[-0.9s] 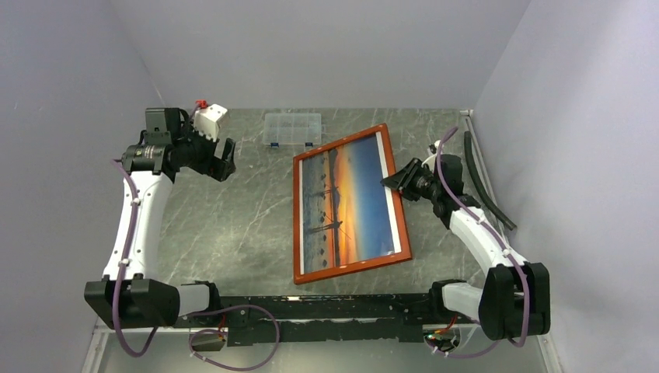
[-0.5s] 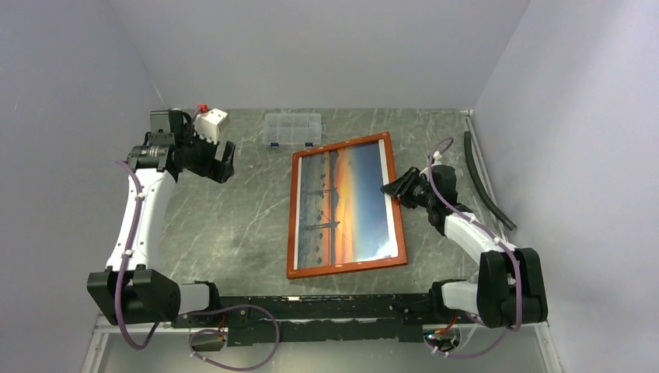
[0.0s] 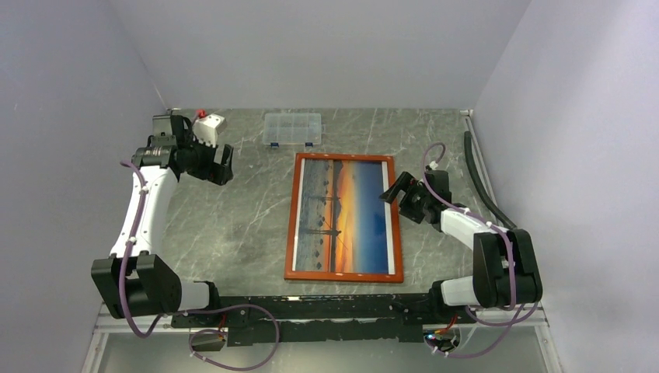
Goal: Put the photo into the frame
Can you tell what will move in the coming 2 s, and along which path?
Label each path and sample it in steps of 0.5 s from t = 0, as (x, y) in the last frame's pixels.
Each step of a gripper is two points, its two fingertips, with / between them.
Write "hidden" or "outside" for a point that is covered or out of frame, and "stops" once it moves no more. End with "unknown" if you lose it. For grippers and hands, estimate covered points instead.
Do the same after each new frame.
robot's left gripper: (206, 166)/(232, 175) (210, 171)/(235, 179) (215, 191)/(239, 194) (213, 193)/(237, 193) (215, 184)/(239, 186)
robot's right gripper: (381, 197)/(400, 210) (398, 176)/(421, 191) (438, 183)/(465, 198) (434, 189)/(461, 201) (429, 178)/(457, 188)

